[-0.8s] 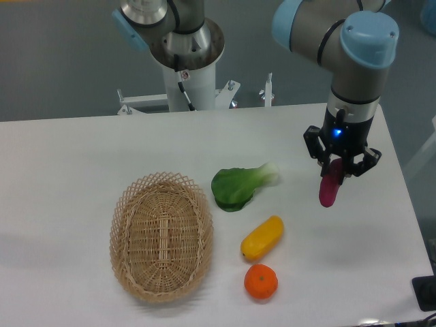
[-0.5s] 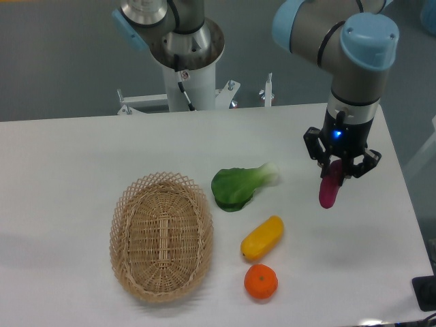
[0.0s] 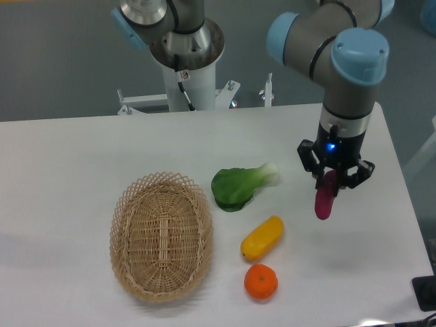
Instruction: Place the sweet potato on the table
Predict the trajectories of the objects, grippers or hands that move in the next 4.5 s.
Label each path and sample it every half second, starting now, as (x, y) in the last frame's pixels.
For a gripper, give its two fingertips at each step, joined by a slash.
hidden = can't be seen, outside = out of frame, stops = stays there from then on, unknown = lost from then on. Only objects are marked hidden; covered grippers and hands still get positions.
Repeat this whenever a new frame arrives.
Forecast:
purple sweet potato: (326, 195) (324, 214) (324, 229) (326, 228) (320, 226) (314, 226) (323, 230) (327, 229) stops
gripper: (332, 191)/(323, 187) (326, 212)/(316, 208) (329, 224)/(321, 221) (333, 222)/(324, 218) (326, 221)/(317, 217) (320, 220)/(310, 215) (339, 227)/(305, 211) (366, 229)/(325, 215) (381, 189)/(338, 172) (397, 149)/(357, 128)

